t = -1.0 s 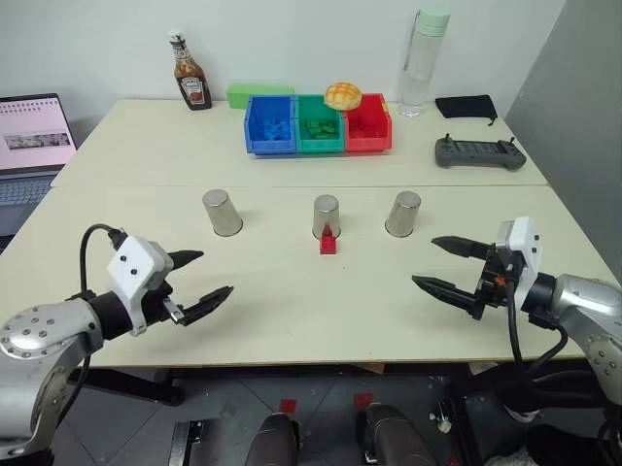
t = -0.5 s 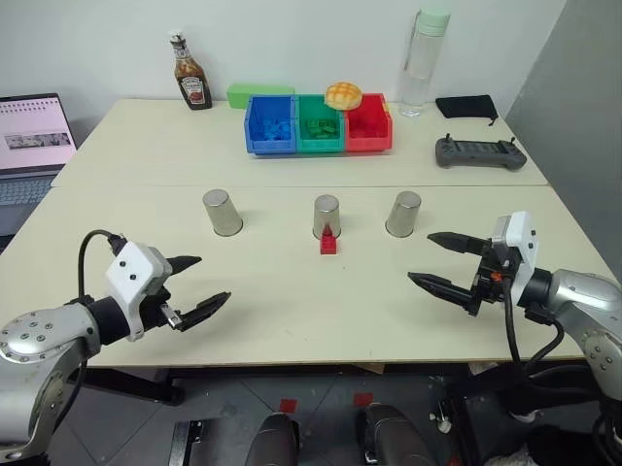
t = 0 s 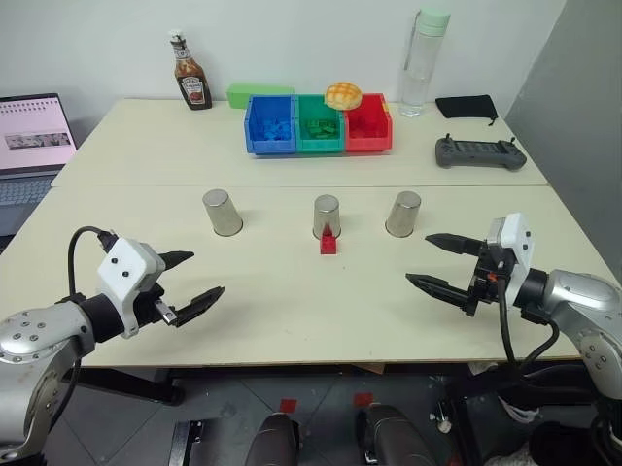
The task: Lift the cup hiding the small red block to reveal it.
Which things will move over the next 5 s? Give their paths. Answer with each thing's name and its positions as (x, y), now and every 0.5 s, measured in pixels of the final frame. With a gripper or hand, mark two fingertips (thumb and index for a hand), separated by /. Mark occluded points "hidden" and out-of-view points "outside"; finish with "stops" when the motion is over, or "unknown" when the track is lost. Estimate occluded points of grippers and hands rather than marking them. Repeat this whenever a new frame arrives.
steel cup: (327, 217) (327, 217) (327, 217) (324, 215) (312, 205) (267, 197) (232, 207) (218, 212) stops
steel cup: (223, 213) (223, 213) (223, 213) (223, 213) (223, 213) (256, 217) (297, 215) (313, 215) stops
left gripper: (194, 253)/(225, 287) (194, 255)/(225, 289) (193, 257)/(224, 290) (189, 251)/(220, 284) (191, 249)/(222, 282) (185, 243)/(218, 274) (174, 234)/(209, 261) (171, 223)/(208, 244) (196, 210)/(228, 224) (209, 202)/(238, 216) (212, 202)/(240, 212)
right gripper: (425, 237)/(405, 275) (425, 236)/(405, 274) (425, 236)/(405, 274) (425, 238)/(405, 276) (424, 239)/(404, 277) (414, 238)/(396, 276) (399, 236)/(382, 276) (377, 237)/(363, 279) (356, 242)/(347, 287) (352, 242)/(345, 290) (351, 242)/(343, 291)
hand on the right: outside outside (450, 166)/(436, 161) (337, 218)/(303, 210) (326, 207)/(293, 199) (384, 183)/(364, 177) (528, 163)/(513, 163) outside outside outside outside

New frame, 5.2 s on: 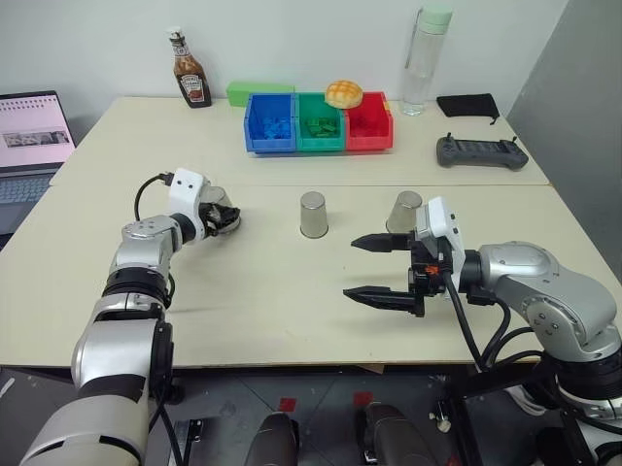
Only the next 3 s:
steel cup: (221, 211) (185, 201) (158, 202) (158, 213) (154, 217) stops
left gripper: (213, 202)/(240, 211) (174, 194)/(206, 201) (146, 196)/(179, 201) (140, 197)/(176, 200) (132, 183)/(172, 194) (131, 199)/(169, 225) (133, 233)/(168, 261)
right gripper: (351, 243)/(342, 291) (349, 244)/(340, 292) (346, 244)/(338, 292) (344, 243)/(337, 291) (346, 237)/(337, 284) (358, 227)/(345, 271) (372, 221)/(358, 262)

